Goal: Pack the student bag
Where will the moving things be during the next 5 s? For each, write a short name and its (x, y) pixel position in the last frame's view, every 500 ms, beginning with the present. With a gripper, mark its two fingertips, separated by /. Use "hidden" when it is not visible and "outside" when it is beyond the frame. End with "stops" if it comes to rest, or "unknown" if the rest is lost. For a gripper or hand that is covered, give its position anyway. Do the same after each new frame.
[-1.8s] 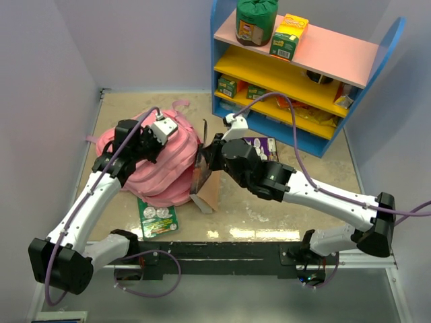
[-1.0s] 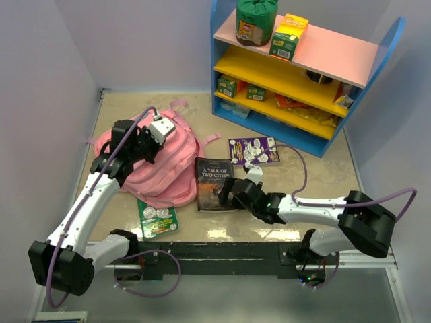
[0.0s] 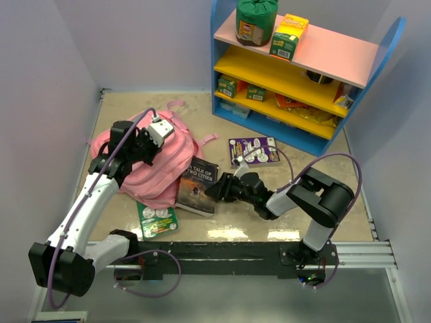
dark paperback book: (197, 186) (185, 180) (181, 175) stops
robot's right gripper: (204, 192)/(211, 192) (180, 166)/(184, 166) (187, 170)/(199, 170) (197, 187)/(211, 188) (192, 174)/(203, 177) (197, 178)/(203, 183) (200, 178)/(205, 187) (195, 164)/(199, 170) (193, 166)/(200, 171) (196, 169)/(207, 174) (195, 169)/(204, 174)

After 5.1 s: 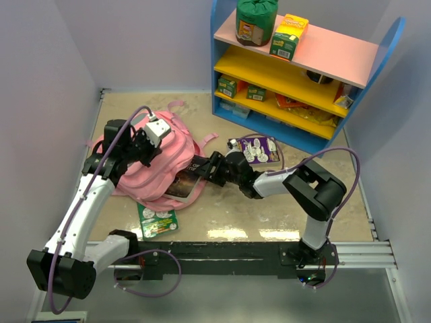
dark paperback book: (184, 176) (184, 176) (175, 174) (166, 168) (163, 169) hidden hidden hidden hidden hidden hidden
robot's right gripper: (194, 172)/(204, 177) (193, 173)/(198, 176) (186, 169)/(187, 171) (171, 161)/(172, 162) (170, 156)/(187, 162) (226, 152)/(242, 163) (228, 153)/(249, 159) (232, 160)/(252, 156) (235, 156)/(254, 150) (240, 151)/(254, 147) (241, 149)/(249, 147)

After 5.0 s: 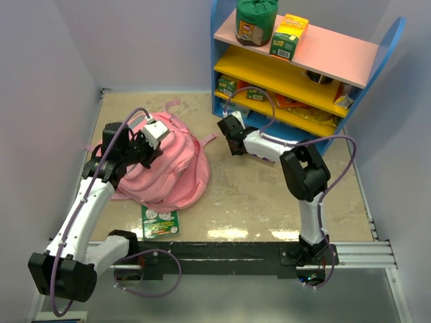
pink backpack: (152, 161) (152, 161) (152, 161) (153, 161) (154, 161) (157, 161) (158, 161) (157, 163) (161, 161) (165, 164) (165, 158)
purple book: (259, 145) (260, 145) (260, 146) (261, 147) (261, 148) (246, 148) (226, 184) (211, 179) (192, 179) (183, 174) (176, 166)
robot's left gripper: (162, 150)/(162, 151) (162, 151)/(162, 151) (161, 150)/(161, 151) (161, 150)/(161, 151) (159, 150)/(160, 150) (157, 148)/(158, 148) (159, 143)/(159, 143) (162, 148)/(163, 148) (165, 152)/(165, 152) (166, 153)/(166, 153) (165, 136)/(165, 137)
robot's right gripper: (242, 148)/(249, 146) (259, 124)/(268, 122) (255, 130)/(264, 128) (248, 143)/(256, 139) (251, 141)/(252, 140) (237, 130)/(238, 129) (218, 182)/(219, 181) (202, 181)/(203, 179) (179, 188)/(179, 187) (164, 189)/(164, 182) (164, 188)/(181, 163)

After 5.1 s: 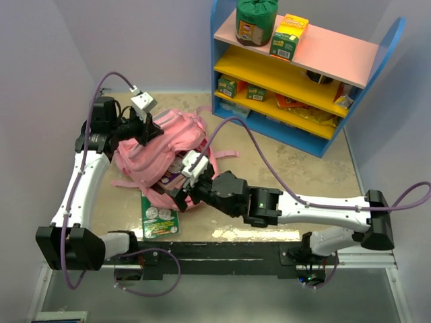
pink backpack: (164, 157) (159, 147) (157, 146) (156, 147) (155, 148) (155, 150) (155, 152) (156, 157) (158, 157) (159, 157) (164, 157)
dark paperback book: (165, 169) (164, 154) (164, 156) (163, 156) (162, 157) (160, 159) (160, 162) (157, 170) (157, 170) (158, 170) (165, 169)
purple book: (175, 164) (169, 150) (169, 151) (167, 152) (166, 153) (164, 155) (164, 158) (162, 166) hidden hidden hidden
green coin book: (160, 213) (160, 213) (159, 213) (156, 212) (170, 213) (216, 206) (213, 183) (192, 176) (180, 167) (171, 158) (171, 159)
robot's left gripper: (162, 129)/(163, 129) (152, 122)/(153, 122) (152, 128)/(153, 128) (151, 129)/(152, 129) (151, 129)/(151, 129) (149, 129)/(150, 129) (154, 135)/(154, 135) (159, 142)/(159, 143) (160, 143)/(160, 143) (162, 142)/(162, 142) (167, 136)/(167, 136)
robot's right gripper: (166, 191)/(184, 168) (179, 235)/(194, 219) (164, 213)/(181, 203) (165, 200)/(170, 198) (182, 202)/(182, 202) (231, 192)/(232, 192) (224, 162)/(224, 162) (203, 162)/(204, 162) (193, 151)/(193, 151) (179, 152)/(180, 152) (182, 155)/(196, 159)

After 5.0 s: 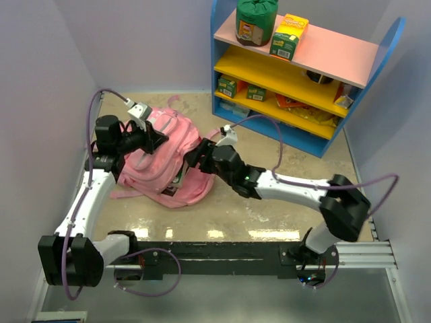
pink backpack: (164, 157) (168, 156) (169, 155) (169, 152) (169, 151) (169, 150) (170, 153) (172, 156) stops
robot's left gripper: (168, 136)/(168, 136) (186, 133)/(194, 141) (150, 134)/(159, 150) (157, 156)/(163, 172) (159, 154)/(165, 169) (161, 153)/(166, 164) (159, 149)/(164, 157) (179, 163)/(181, 175) (184, 187)/(184, 208) (186, 187)/(186, 187) (182, 186)/(182, 186)
robot's right gripper: (185, 156)/(198, 159) (178, 204)/(193, 200) (165, 206)/(179, 202) (169, 197)/(179, 195) (168, 195)/(174, 194) (178, 195)/(178, 195) (202, 192)/(202, 192) (201, 195)/(201, 195) (200, 195)/(200, 195) (198, 195)/(198, 195) (205, 186)/(205, 186)

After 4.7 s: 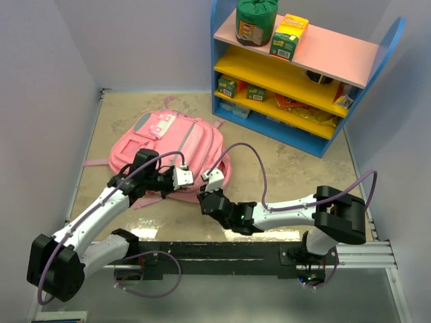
pink backpack: (170, 157) (168, 157) (168, 159) (168, 160) (168, 160) (168, 160) (168, 160) (173, 165) (177, 169) (179, 169) (185, 169)
robot's left gripper: (186, 186)/(186, 186) (178, 187)/(178, 187) (165, 195)/(165, 195) (149, 189)/(149, 189) (167, 146)/(176, 173) (203, 159)/(207, 184) (202, 160)/(206, 174) (201, 176)/(201, 176) (186, 199)/(186, 199) (202, 151)/(205, 177) (160, 121)/(175, 141)
robot's right gripper: (198, 195)/(198, 195) (206, 185)/(206, 185) (222, 180)/(222, 180) (223, 170)/(223, 170) (213, 178)/(213, 178) (213, 179)/(213, 179) (214, 179)/(214, 179) (216, 180)/(216, 180) (221, 177)/(221, 177) (226, 172)/(226, 172) (229, 164)/(249, 161)

